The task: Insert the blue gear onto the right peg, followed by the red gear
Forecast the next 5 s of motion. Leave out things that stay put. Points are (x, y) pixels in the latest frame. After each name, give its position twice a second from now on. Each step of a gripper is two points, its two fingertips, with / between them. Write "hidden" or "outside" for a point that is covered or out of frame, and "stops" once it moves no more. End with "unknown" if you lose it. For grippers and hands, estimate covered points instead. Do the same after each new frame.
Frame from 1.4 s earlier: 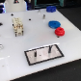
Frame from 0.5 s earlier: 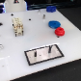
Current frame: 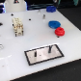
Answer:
blue gear: (55, 25) (55, 25) (55, 25) (55, 25) (55, 25) (56, 24) (58, 21) (59, 19) (61, 21) (60, 28) (58, 37)
gripper: (47, 7)/(68, 4) (48, 18)/(67, 15) (44, 27)/(61, 24) (42, 28)/(59, 25) (41, 28)/(56, 25) (43, 28)/(54, 27) (45, 24)/(56, 22) (43, 22)/(57, 19) (43, 25)/(57, 22) (39, 32)/(56, 29) (36, 44)/(54, 41)

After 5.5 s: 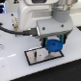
blue gear: (54, 46) (52, 47) (52, 43) (52, 45) (51, 46) (51, 45) (52, 45) (51, 46) (51, 46) (51, 47) (51, 47)
gripper: (32, 53)/(49, 50) (30, 55)/(47, 51) (30, 51)/(47, 48) (29, 52)/(46, 49) (29, 54)/(47, 50) (29, 53)/(47, 50) (29, 52)/(47, 48) (29, 54)/(46, 50) stops

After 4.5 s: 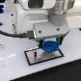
blue gear: (51, 47) (51, 47) (50, 48) (50, 51) (50, 51) stops
gripper: (29, 54)/(46, 51) (29, 54)/(46, 51) (29, 55)/(46, 52) (29, 59)/(46, 56) (30, 55)/(49, 51) (29, 44)/(55, 39) (39, 35)/(61, 31) (46, 32)/(66, 28) (47, 37)/(66, 33) (45, 41)/(64, 37) (46, 41)/(63, 37)

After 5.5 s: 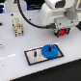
red gear: (61, 31) (63, 29) (61, 28) (59, 28) (58, 34) (56, 42) (54, 45) (54, 45) (54, 45) (54, 45) (54, 46)
gripper: (51, 40)/(59, 38) (54, 35)/(62, 33) (51, 32)/(62, 30) (43, 35)/(54, 33) (38, 44)/(51, 42) (36, 54)/(49, 52) (35, 58)/(47, 55) (35, 57)/(47, 54) (34, 57)/(47, 54) (34, 57)/(46, 55) (35, 57)/(47, 55)

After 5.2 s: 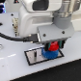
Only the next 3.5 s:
red gear: (54, 46) (53, 45) (53, 45) (51, 48) (51, 50) stops
gripper: (35, 58)/(47, 55) (35, 58)/(47, 55) (33, 57)/(46, 54) (33, 60)/(45, 58) (33, 62)/(45, 59) (33, 62)/(45, 59) (33, 62)/(45, 60) (31, 61)/(48, 57)

